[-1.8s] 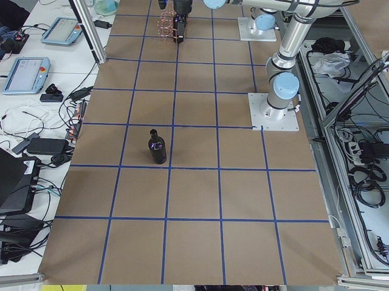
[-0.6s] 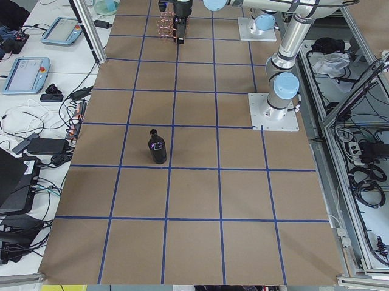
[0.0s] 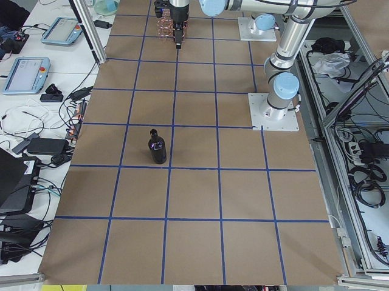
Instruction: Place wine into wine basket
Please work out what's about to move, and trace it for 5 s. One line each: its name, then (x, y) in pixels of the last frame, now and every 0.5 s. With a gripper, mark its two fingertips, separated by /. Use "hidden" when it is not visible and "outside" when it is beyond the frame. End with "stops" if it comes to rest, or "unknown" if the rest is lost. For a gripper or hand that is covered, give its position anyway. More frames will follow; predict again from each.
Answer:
dark wine bottle: (157, 148) (157, 148) (157, 148) (157, 148) (157, 148) (157, 148) (157, 147) (156, 146) (156, 145) (159, 132) (167, 105)
robot's left gripper: (178, 50)/(179, 37) (166, 78)/(168, 64) (157, 110)/(160, 94) (149, 134)/(152, 117) (149, 144)/(151, 126) (151, 144)/(153, 128) (154, 144)/(155, 132) (154, 143)/(155, 134) (154, 142)/(155, 135) (152, 122)/(152, 116) (158, 86)/(158, 80)

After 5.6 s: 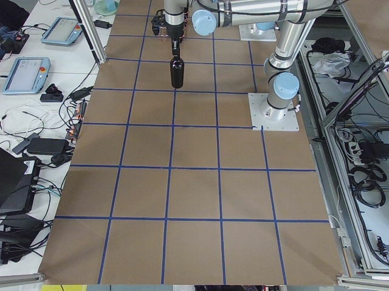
dark wine bottle: (177, 71) (192, 68) (200, 71) (202, 72) (204, 73) stops
robot's left gripper: (176, 59)/(176, 55) (191, 56)/(192, 52) (199, 61)/(199, 57) (200, 63)/(201, 59) (201, 63)/(201, 57) (194, 54)/(194, 42) (178, 52)/(178, 40) (173, 62)/(172, 48) (168, 69)/(167, 55) (168, 78)/(167, 64) (171, 82)/(169, 68)
robot's right gripper: outside outside outside outside outside outside outside outside (194, 23)/(197, 13) (198, 41)/(202, 32) (200, 52)/(205, 43)

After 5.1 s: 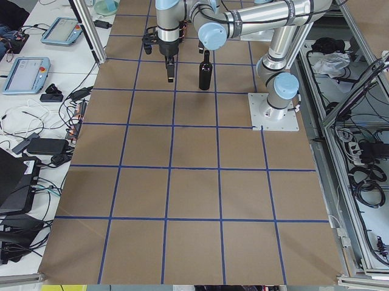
dark wine bottle: (205, 73) (205, 73) (205, 73) (205, 73) (205, 72) (204, 65) (201, 54) hidden hidden hidden hidden
robot's left gripper: (171, 82)/(169, 69) (171, 83)/(169, 70) (172, 84)/(170, 71) (172, 84)/(170, 71) (173, 85)/(171, 71) (173, 84)/(172, 71) (173, 75)/(173, 63) (172, 67)/(173, 55) (174, 62)/(175, 50) (178, 59)/(179, 47) (179, 60)/(180, 47)
robot's right gripper: (201, 53)/(205, 45) (202, 61)/(207, 52) (203, 64)/(208, 54) (204, 65)/(208, 57) (206, 64)/(208, 60) (207, 58)/(208, 54) (202, 40)/(204, 37) (198, 4)/(200, 1) outside outside outside

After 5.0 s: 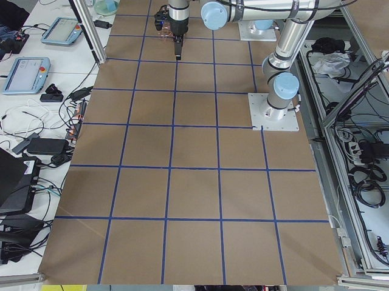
robot's right gripper: outside outside outside outside outside outside (178, 2)/outside (178, 6)/(179, 3) (176, 3)/outside outside outside

